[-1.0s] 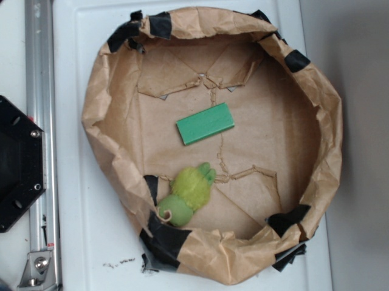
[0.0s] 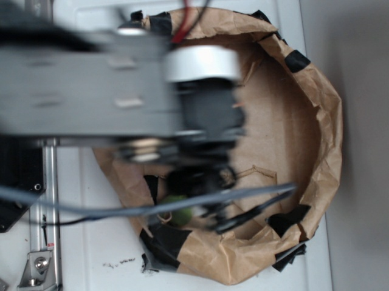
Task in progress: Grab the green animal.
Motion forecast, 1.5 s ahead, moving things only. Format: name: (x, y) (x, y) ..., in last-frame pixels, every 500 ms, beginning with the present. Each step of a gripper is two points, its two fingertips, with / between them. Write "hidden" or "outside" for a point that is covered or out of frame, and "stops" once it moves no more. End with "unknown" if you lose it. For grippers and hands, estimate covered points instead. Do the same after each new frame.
green plush animal: (187, 195) (187, 201) (188, 197) (188, 176)
black robot gripper: (179, 115)/(194, 176) (177, 156)/(201, 192) (178, 173)/(206, 195) (182, 153)/(208, 180)

